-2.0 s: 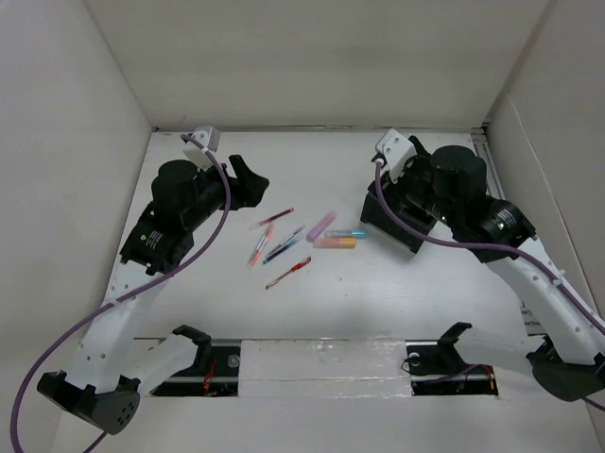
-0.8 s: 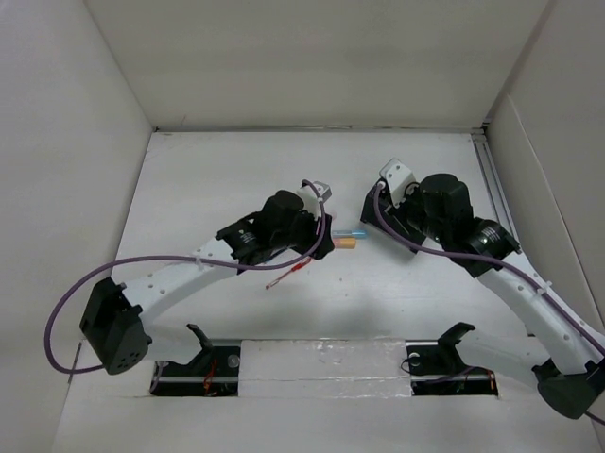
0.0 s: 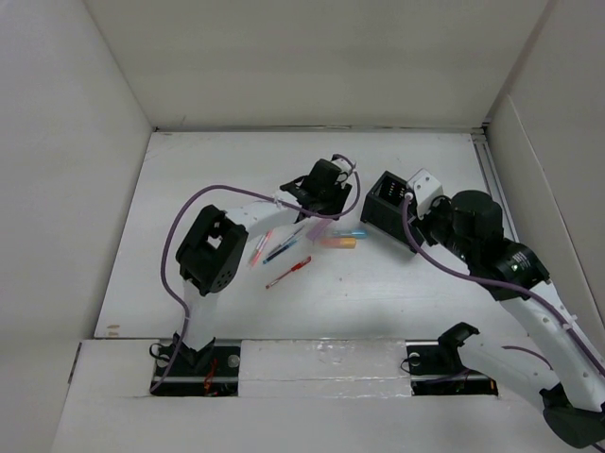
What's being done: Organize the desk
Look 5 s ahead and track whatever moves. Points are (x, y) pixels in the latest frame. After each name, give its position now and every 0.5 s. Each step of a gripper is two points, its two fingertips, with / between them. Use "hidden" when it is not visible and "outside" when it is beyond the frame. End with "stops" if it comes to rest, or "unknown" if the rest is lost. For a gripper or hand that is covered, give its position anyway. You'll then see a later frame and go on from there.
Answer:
purple highlighter: (321, 226) (321, 226) (320, 227) (335, 184) (395, 160) (400, 175) (400, 177) (390, 189) stops
robot's left gripper: (329, 205)/(340, 211) (327, 211)/(338, 217) (328, 209)/(333, 212) (338, 144)/(345, 146) (404, 127)/(410, 128) (409, 147)/(415, 149) (409, 150)/(414, 151) (398, 164)/(406, 167) (390, 141)/(407, 145) (319, 137)/(335, 140) (259, 189)/(274, 189)
robot's right gripper: (415, 211)/(415, 211) (414, 216)/(419, 212) (416, 215)/(425, 207) (415, 219)/(424, 211) (436, 209)/(448, 202) (447, 218)/(460, 211) (449, 222)/(463, 214) (451, 226)/(465, 219) (441, 231)/(441, 231) (367, 246)/(378, 236) (335, 255)/(360, 247)

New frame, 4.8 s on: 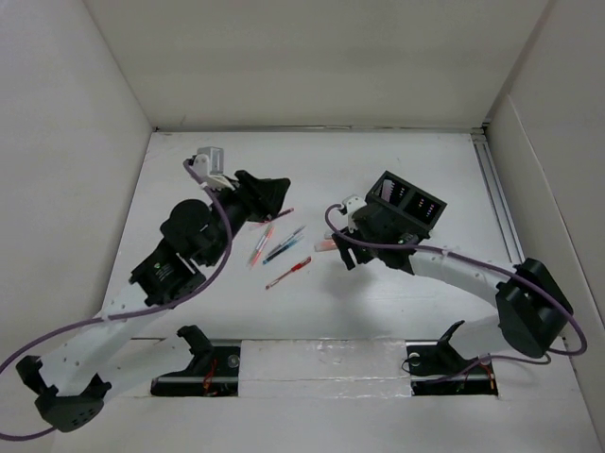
orange highlighter: (336, 243) (336, 243) hidden hidden hidden (344, 255) (345, 254) (346, 254) (346, 255) (349, 257) (359, 235)
robot's left gripper: (272, 178)/(287, 178) (260, 211)/(274, 211) (243, 220)/(257, 222) (239, 223)/(254, 227) (234, 222)/(249, 226) (233, 221)/(249, 225) (245, 218)/(260, 220) (249, 216)/(265, 217) (253, 213)/(269, 213) (254, 209)/(271, 210) (258, 205)/(275, 207)
robot's right gripper: (343, 257)/(363, 244) (326, 252)/(349, 255) (321, 238)/(339, 249) (323, 236)/(340, 248) (327, 244)/(342, 252) (344, 278)/(359, 282) (358, 258)/(378, 254) (346, 233)/(362, 227) (343, 242)/(358, 237) (342, 245)/(352, 242) (343, 243)/(350, 241)

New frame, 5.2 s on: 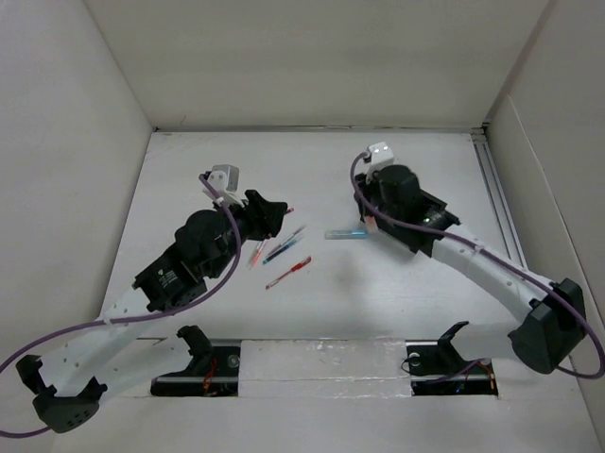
orange highlighter: (368, 213) (395, 165) (389, 180) (392, 194) stops
blue highlighter: (346, 234) (346, 234) (346, 234) (346, 234) (346, 234) (346, 234) hidden hidden hidden (352, 216) (387, 187)
robot's left gripper: (267, 202)/(284, 202) (279, 199)/(295, 199) (281, 200)/(298, 200) (283, 200)/(301, 202) (318, 210)/(337, 221) (340, 215)/(356, 232) (348, 222)/(363, 239) (358, 225)/(366, 235) (351, 234)/(355, 238) (365, 173)/(371, 177) (404, 158)/(410, 160)
robot's right gripper: (357, 194)/(364, 192) (381, 153)/(387, 149) (382, 171)/(389, 168) (387, 164)/(395, 160) (402, 203)/(406, 200) (412, 223)/(428, 214) (415, 231)/(430, 222) (417, 230)/(432, 221) (418, 224)/(433, 215) (414, 216)/(428, 207) (425, 218)/(441, 209)

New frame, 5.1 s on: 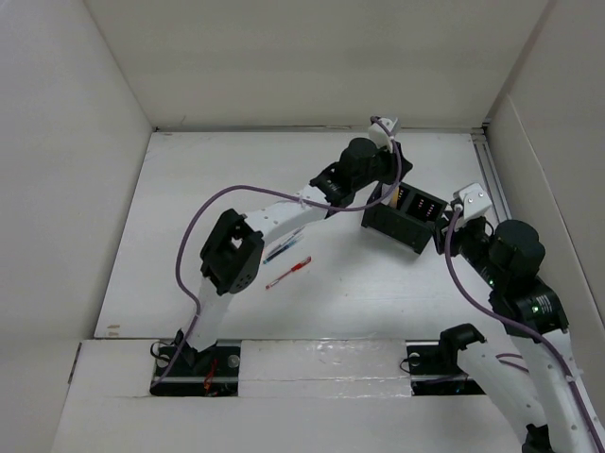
blue highlighter: (391, 183) (403, 181) (397, 186) (401, 196) (396, 199) stops
red pen: (288, 273) (288, 273) (288, 273) (288, 273) (288, 273) (288, 273) (288, 273) (288, 273) (292, 272) (303, 272) (370, 223)
robot's left gripper: (405, 161)/(411, 164) (416, 148)/(422, 150) (409, 155)/(414, 157) (395, 169)/(412, 176) (375, 98)/(393, 104) (272, 154)/(282, 154) (259, 197)/(272, 197) (261, 210)/(273, 212) (261, 213)/(273, 215) (259, 213)/(271, 216) (268, 211)/(281, 213)
robot's right gripper: (426, 220)/(442, 211) (432, 231)/(448, 222) (434, 233)/(450, 225) (433, 234)/(450, 226) (407, 234)/(407, 234) (309, 262)/(315, 249) (289, 277)/(301, 272) (287, 268)/(301, 269) (293, 263)/(306, 265) (304, 263)/(305, 263) (323, 234)/(323, 233)

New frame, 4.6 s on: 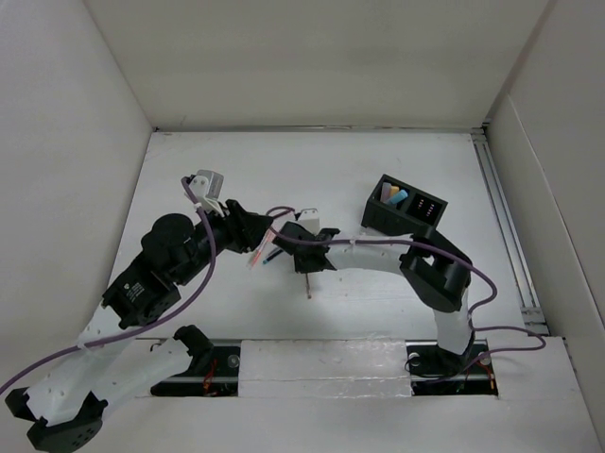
red pen: (306, 272) (392, 206) (436, 173) (429, 185) (421, 202) (418, 206) stops
robot's left gripper: (259, 214)/(272, 217) (276, 208)/(288, 211) (302, 203)/(314, 205) (284, 208)/(296, 209) (278, 238)/(292, 240) (288, 246)/(295, 248) (297, 240)/(304, 242) (299, 233)/(307, 236) (302, 233)/(308, 236) (302, 232)/(310, 234) (303, 225)/(312, 228)
robot's right gripper: (307, 263)/(308, 263) (348, 205)/(349, 205) (447, 162)/(447, 162) (426, 176)/(426, 176) (421, 187)/(437, 182) (435, 186)/(435, 186) (427, 196)/(427, 196) stops

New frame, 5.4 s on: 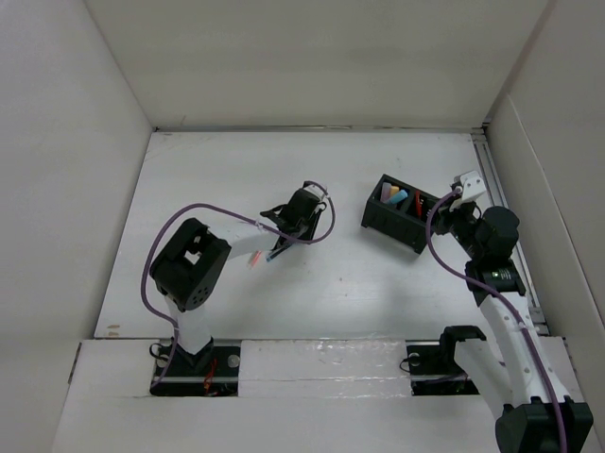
blue pen: (286, 246) (290, 249) (317, 231) (361, 191) (380, 192) (380, 200) (377, 201) (375, 201) (375, 196) (383, 187) (395, 183)
robot's left gripper: (301, 230)/(310, 233) (304, 233)/(307, 234) (319, 217)/(323, 218) (383, 142)/(387, 143) (395, 160)/(398, 161) (394, 159)/(397, 161) (394, 163)/(396, 164) (395, 163)/(397, 164) (390, 163)/(393, 165) (382, 150)/(405, 165) (334, 139)/(367, 146)
robot's right gripper: (427, 199)/(427, 199) (427, 200)/(427, 200) (428, 203)/(430, 202) (409, 210)/(418, 203) (391, 200)/(403, 176) (392, 191)/(402, 175) (379, 196)/(384, 182) (376, 193)/(377, 188) (373, 191)/(374, 187) (373, 189)/(374, 187) (416, 177)/(418, 176)

